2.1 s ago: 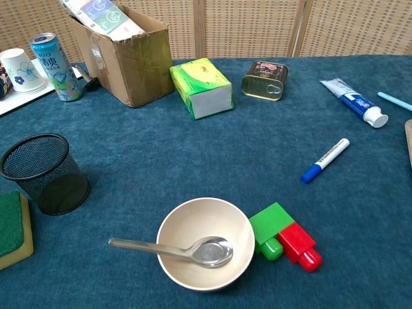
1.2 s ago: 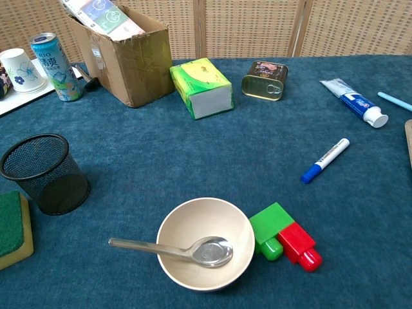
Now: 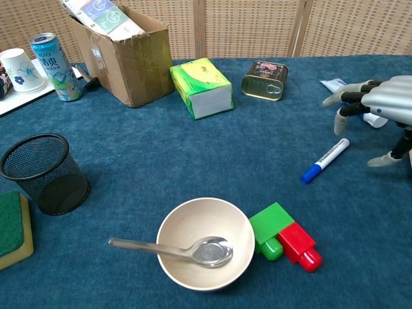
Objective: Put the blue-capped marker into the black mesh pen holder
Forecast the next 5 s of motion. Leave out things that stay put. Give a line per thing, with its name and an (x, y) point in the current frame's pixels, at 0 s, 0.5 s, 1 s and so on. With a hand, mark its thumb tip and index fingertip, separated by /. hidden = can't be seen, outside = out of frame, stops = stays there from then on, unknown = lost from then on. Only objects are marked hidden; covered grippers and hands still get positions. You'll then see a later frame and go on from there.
blue-capped white marker: (326, 160) (326, 160) (326, 160) (327, 161) (334, 162) (348, 147) (386, 111) (398, 100) (407, 89) (409, 84) (411, 80)
black mesh pen holder: (47, 174) (47, 174) (47, 174) (47, 174) (47, 174) (47, 174) (47, 174) (47, 174) (47, 174) (73, 151) (168, 129)
left robot hand: outside outside outside outside outside outside outside (6, 175)/(39, 99) (39, 199)/(86, 130) (77, 173)/(99, 131) (177, 147)/(193, 108)
right robot hand: (370, 164)/(338, 133) (342, 161)/(324, 143) (337, 163)/(321, 147) (336, 166)/(323, 152) (336, 168)/(331, 158) (348, 155)/(347, 143) (382, 119)/(383, 104) (395, 111)/(395, 95) (405, 100)/(406, 85) (411, 93)/(411, 77) (411, 88)/(411, 73)

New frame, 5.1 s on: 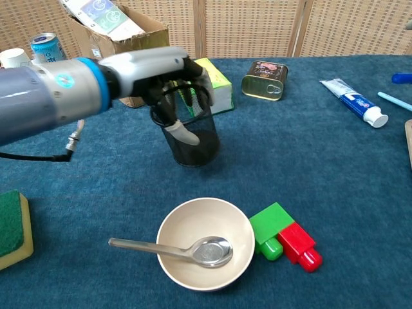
blue-capped white marker: (411, 79) (411, 71) (411, 71) (410, 73) (397, 70) (360, 54) (290, 38) (207, 46) (152, 65) (142, 84) (159, 85)
black mesh pen holder: (187, 125) (198, 147) (189, 151) stops
left robot hand: (197, 142)/(212, 103) (212, 160)/(229, 113) (182, 122)/(210, 47) outside outside outside outside outside outside outside outside
right robot hand: (411, 87)/(411, 72) outside (411, 82)/(411, 66) (411, 83)/(411, 67) (396, 81)/(398, 63) (356, 69)/(360, 50) (286, 54)/(291, 37) (201, 60)/(209, 44) (146, 79)/(157, 66) (137, 96)/(147, 84) (158, 96)/(155, 90)

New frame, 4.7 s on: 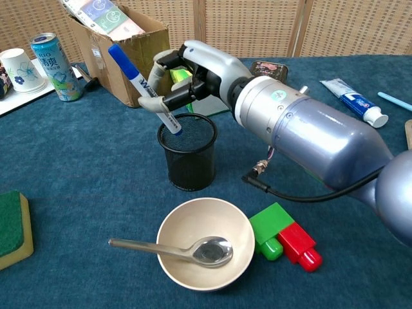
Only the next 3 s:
blue-capped white marker: (145, 89) (167, 82) (198, 146) (194, 135) (196, 140) stops
right robot hand: (140, 101)/(150, 89) (170, 93)/(159, 90) (192, 86)/(175, 79) (279, 66)/(296, 14) outside outside outside

